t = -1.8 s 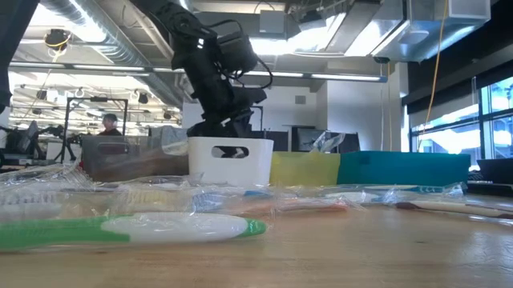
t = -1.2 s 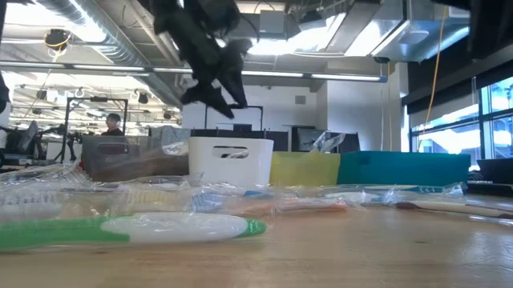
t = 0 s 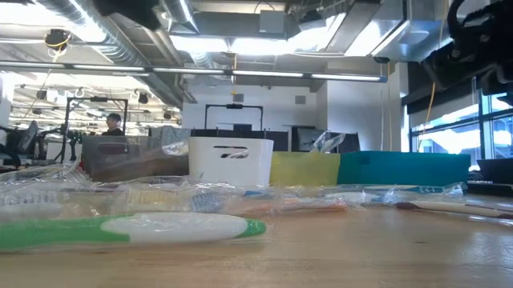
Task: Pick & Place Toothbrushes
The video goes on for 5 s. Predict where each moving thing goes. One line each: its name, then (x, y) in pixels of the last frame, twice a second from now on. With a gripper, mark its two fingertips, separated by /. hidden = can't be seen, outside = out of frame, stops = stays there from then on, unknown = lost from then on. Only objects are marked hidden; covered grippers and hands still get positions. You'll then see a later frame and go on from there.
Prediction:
wrapped red toothbrush: (491, 204) (491, 204) (492, 196) (496, 176) (500, 157) (470, 87) (427, 4) hidden hidden (243, 8) (156, 44)
robot's left gripper: (157, 30)/(155, 9) (117, 30)/(108, 7) (120, 39)/(111, 18) (123, 37)/(116, 18) (142, 61)/(137, 52) (188, 47)/(188, 38) outside outside outside outside (171, 34)/(171, 33)
robot's right gripper: outside outside outside outside outside (416, 37)/(416, 38) outside outside outside outside outside

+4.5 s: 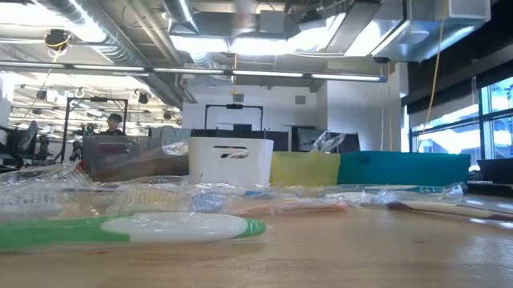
wrapped red toothbrush: (243, 8) (156, 44) (137, 85) (142, 110) (145, 137) (141, 157) stops
wrapped blue toothbrush: (383, 191) (383, 191) (383, 191) (383, 191) (383, 191) (383, 191) (384, 191) (388, 192) (391, 193) (393, 185) (388, 143)
robot's left gripper: outside (171, 34)/(171, 33) (144, 89)/(145, 89) (148, 120)/(149, 120) (144, 141)/(146, 141) (155, 133)/(161, 130) (177, 85)/(181, 76) (174, 62)/(174, 51) (175, 31)/(173, 16) (172, 57)/(167, 46) (174, 73)/(171, 65)
robot's right gripper: outside outside outside outside outside outside (359, 118)/(339, 110) (358, 184)/(341, 168) (349, 212)/(335, 200) (344, 210)/(342, 209) (333, 184)/(331, 183)

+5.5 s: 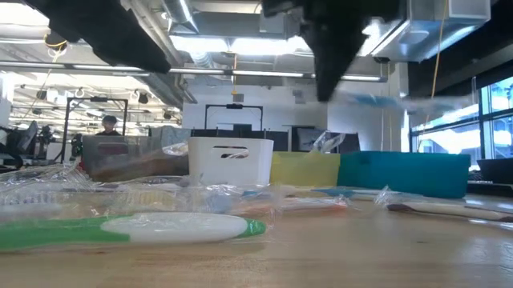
wrapped blue toothbrush: (383, 101) (341, 58) (332, 89) (324, 131) (322, 145) (320, 146) (323, 151) stops
robot's left gripper: (168, 69)/(162, 60) (159, 63)/(151, 52) (158, 63)/(150, 52) (157, 65)/(149, 54) (158, 65)/(150, 55) (158, 65)/(150, 55) (158, 65)/(150, 55) (158, 66)/(150, 56) (150, 67)/(140, 56) stops
robot's right gripper: (324, 102)/(323, 102) (293, 58)/(293, 59) (293, 91)/(294, 92) (286, 134)/(287, 134) (286, 149)/(288, 149) (280, 149)/(283, 150) (279, 154)/(287, 156) (279, 136)/(292, 140) (312, 105)/(319, 115) (354, 131)/(348, 130) (355, 173)/(350, 167)

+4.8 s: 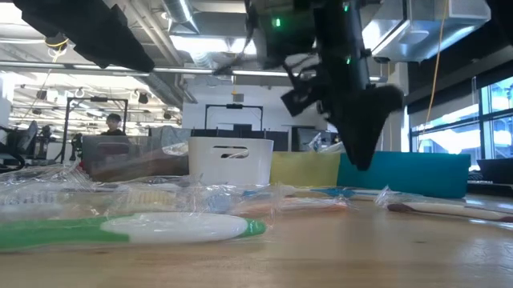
wrapped blue toothbrush: (348, 194) (348, 194) (348, 194) (348, 194) (349, 194) (352, 187) (355, 170) (368, 100) (332, 57) (321, 78) (319, 113)
robot's right gripper: (362, 167)/(355, 162) (354, 176)/(348, 173) (332, 177)/(328, 174) (316, 180)/(314, 177) (323, 206)/(320, 201) (319, 202)/(319, 202) (322, 176)/(322, 175) (344, 109)/(344, 109) (296, 53)/(296, 54) (293, 81)/(293, 81) (303, 120)/(304, 120)

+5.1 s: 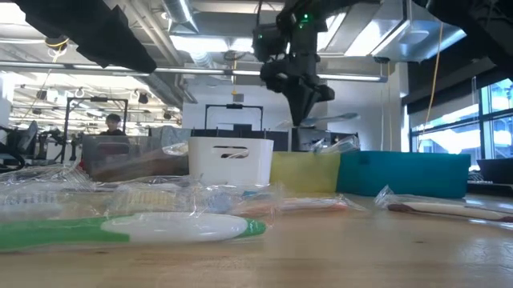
wrapped blue toothbrush: (318, 120) (310, 131) (308, 140) (312, 145) (317, 150) stops
robot's left gripper: (153, 68)/(143, 57) (153, 68)/(143, 57) (153, 68)/(143, 57) (153, 68)/(143, 57) (152, 68)/(143, 57) (152, 68)/(143, 57) (152, 68)/(143, 57) (149, 67)/(139, 54) (161, 77)/(153, 61) (174, 25)/(164, 4) (139, 140)/(138, 134)
robot's right gripper: (298, 125)/(298, 125) (289, 136)/(289, 136) (283, 143)/(283, 143) (287, 149)/(288, 149) (287, 158)/(288, 158) (282, 159)/(291, 160) (277, 137)/(295, 141) (279, 91)/(299, 94) outside/(312, 8) outside outside

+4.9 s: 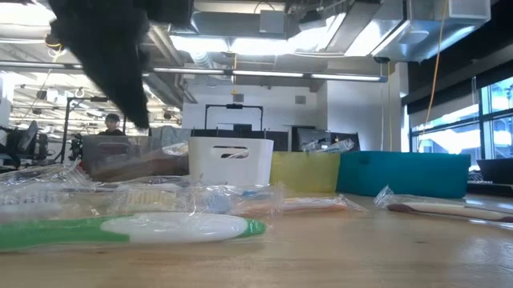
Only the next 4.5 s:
wrapped purple toothbrush: (104, 188) (104, 188) (104, 188) (104, 188) (103, 187) (102, 164) (153, 78) (219, 60) (241, 102) (243, 140)
robot's left gripper: (143, 126)/(141, 120) (144, 162)/(147, 158) (150, 169)/(154, 167) (140, 196)/(144, 197) (141, 203)/(144, 205) (151, 193)/(151, 193) (204, 70)/(205, 68) (269, 37)/(270, 35) (268, 110)/(269, 109) (263, 140)/(265, 139)

